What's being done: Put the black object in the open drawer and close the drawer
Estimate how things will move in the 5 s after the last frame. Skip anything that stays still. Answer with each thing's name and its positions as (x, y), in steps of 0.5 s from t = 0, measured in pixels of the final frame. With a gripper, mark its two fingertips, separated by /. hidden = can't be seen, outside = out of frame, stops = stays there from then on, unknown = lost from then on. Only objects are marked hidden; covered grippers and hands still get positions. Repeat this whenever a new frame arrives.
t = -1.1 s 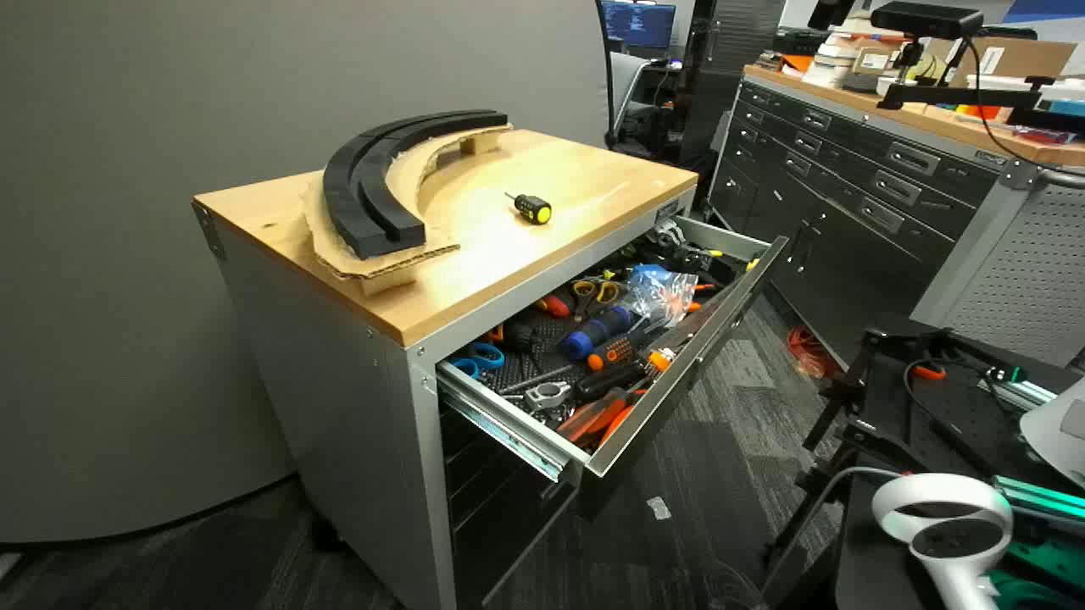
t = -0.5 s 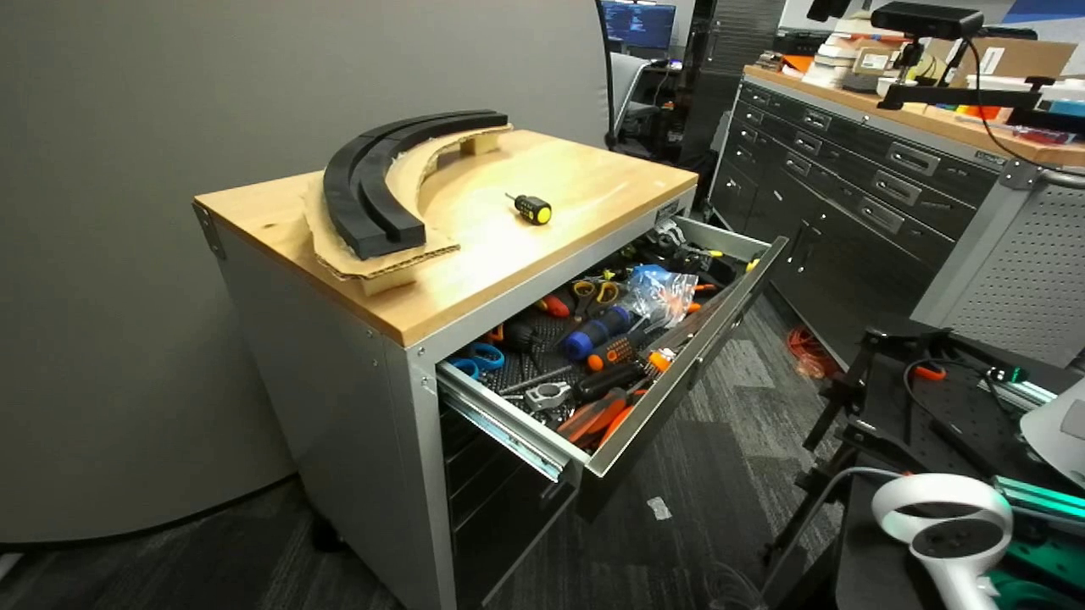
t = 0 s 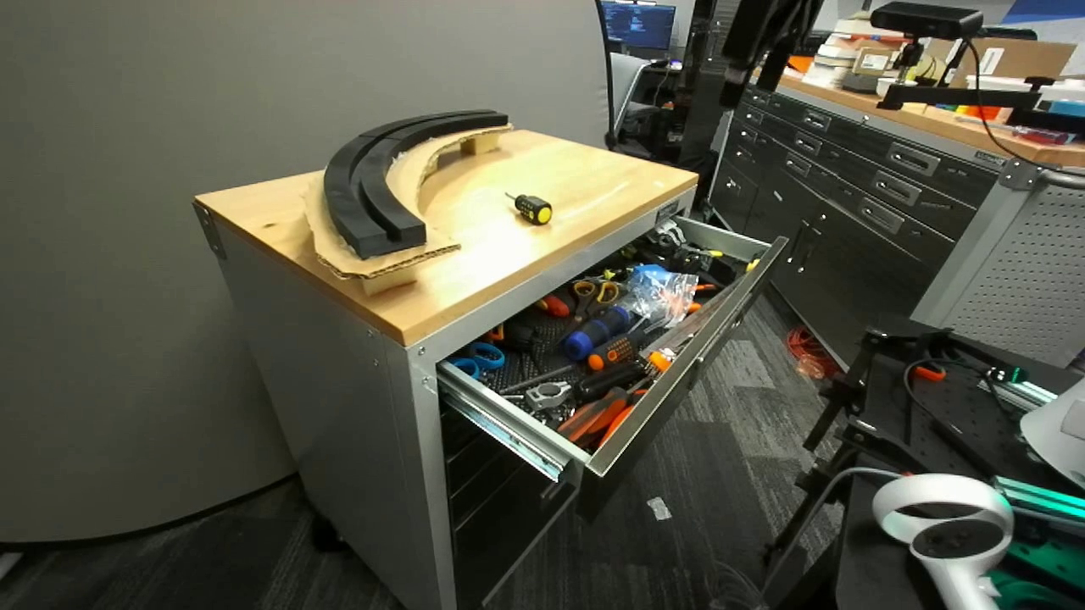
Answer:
black and yellow stubby screwdriver: (531, 208) (531, 208) (531, 208) (532, 208) (545, 209) (611, 222) (668, 238) (666, 272) (665, 306) (656, 320) (625, 307)
black metal tool drawer: (610, 344) (610, 344) (610, 344) (610, 344) (610, 344) (610, 344) (610, 344) (610, 344) (610, 344) (604, 342) (583, 337)
gripper: (759, 90)/(725, 108) (649, 133)/(601, 150) (586, 174)/(538, 182) (548, 191)/(508, 195) (537, 200)/(520, 202) (574, 208)/(558, 211) (663, 229)/(650, 237) (693, 249)/(674, 270) (761, 285)/(760, 308) (777, 309)/(777, 319) (728, 329)/(728, 329)

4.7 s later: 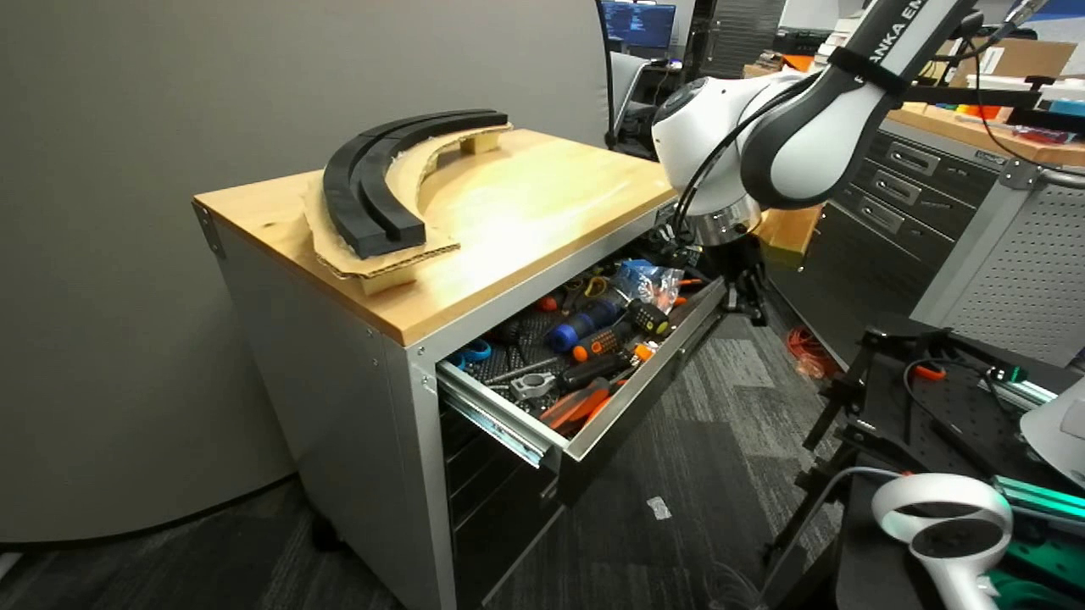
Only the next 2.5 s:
black and yellow stubby screwdriver: (648, 317) (609, 300) hidden hidden hidden hidden
black metal tool drawer: (598, 341) (570, 333) (553, 327) stops
gripper: (759, 323)/(759, 324) (703, 324)/(702, 325) (662, 307)/(662, 307) (639, 312)/(639, 312) (647, 278)/(628, 282) (672, 178)/(636, 195)

